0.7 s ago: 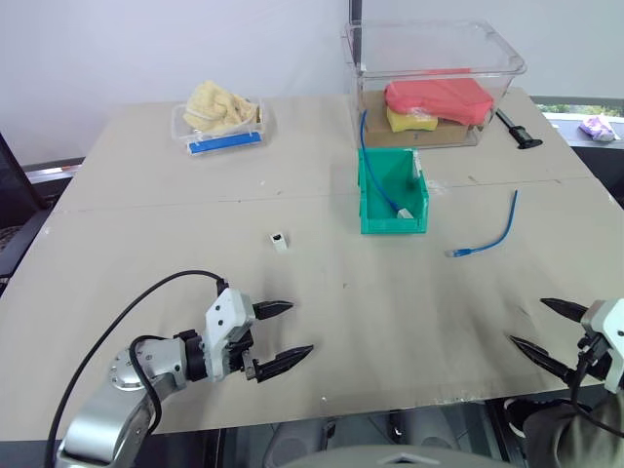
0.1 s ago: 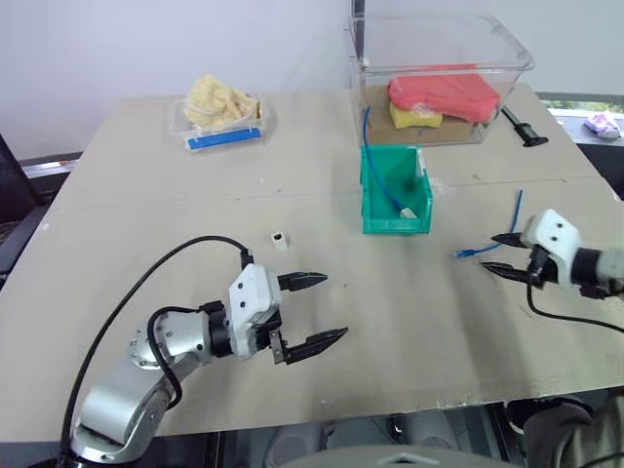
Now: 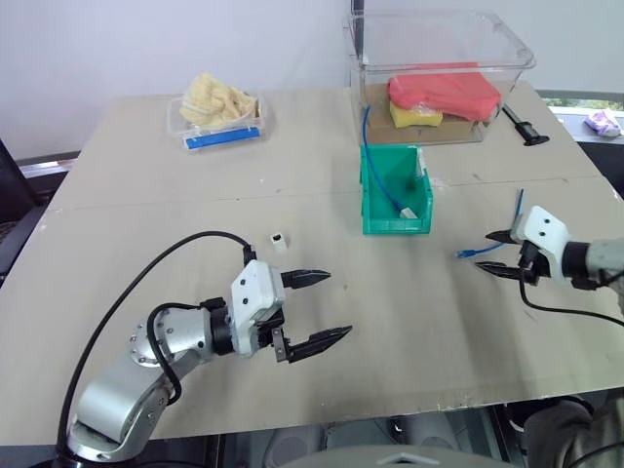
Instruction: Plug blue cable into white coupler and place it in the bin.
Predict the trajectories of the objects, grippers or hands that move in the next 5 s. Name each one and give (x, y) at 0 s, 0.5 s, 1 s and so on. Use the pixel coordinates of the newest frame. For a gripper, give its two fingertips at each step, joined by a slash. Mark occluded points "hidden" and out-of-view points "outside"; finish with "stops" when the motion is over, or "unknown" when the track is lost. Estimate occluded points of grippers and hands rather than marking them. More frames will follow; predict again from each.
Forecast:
blue network cable: (497, 239) (489, 249) (472, 261) (444, 274) (438, 275) (437, 272) (441, 264) (453, 241) (465, 218) stops
left gripper: (331, 274)/(353, 327) (322, 276)/(344, 327) (320, 277)/(341, 325) (330, 276)/(344, 321) (350, 272)/(360, 307) (369, 279)/(374, 296) (382, 275)/(385, 283) (383, 259)/(386, 269) (383, 244)/(386, 254) (327, 230)/(337, 254) (261, 230)/(274, 247)
right gripper: (485, 236)/(474, 263) (454, 253)/(451, 268) (429, 265)/(429, 283) (413, 271)/(411, 312) (440, 287)/(428, 334) (459, 293)/(438, 339) (466, 293)/(439, 328) (433, 266)/(416, 285) (399, 239)/(394, 242) (402, 238)/(397, 241) (406, 238)/(401, 242)

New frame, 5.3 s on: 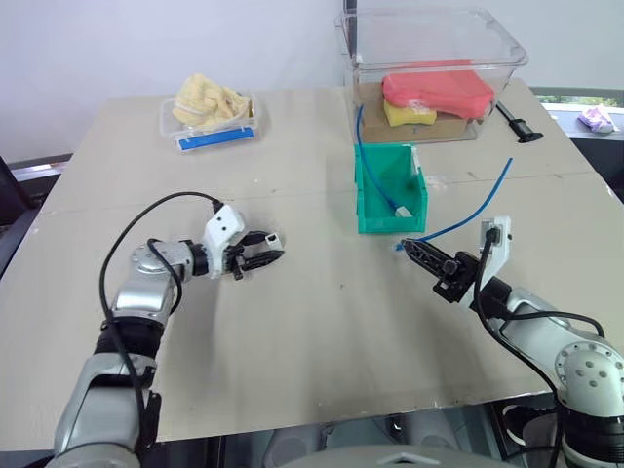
blue network cable: (466, 216) (442, 206) (410, 191) (377, 175) (361, 180) (340, 192) (335, 177) (326, 138) (318, 99) (353, 140) (358, 155)
white coupler: (274, 242) (302, 245) (338, 253) (373, 260) (374, 261) (374, 263) (376, 248) (380, 209) (384, 170) (401, 183) (397, 197)
left gripper: (272, 235)/(285, 253) (306, 241)/(315, 253) (343, 250)/(349, 261) (380, 259)/(383, 270) (380, 261)/(383, 271) (380, 263)/(383, 272) (382, 248)/(386, 257) (388, 211)/(393, 218) (393, 173)/(399, 179) (411, 169)/(417, 173) (370, 176)/(381, 187)
right gripper: (407, 238)/(402, 242) (399, 241)/(395, 246) (387, 243)/(385, 250) (375, 245)/(375, 254) (374, 247)/(374, 256) (370, 251)/(370, 260) (388, 248)/(381, 261) (435, 238)/(411, 262) (481, 229)/(441, 263) (505, 217)/(452, 247) (507, 219)/(456, 250)

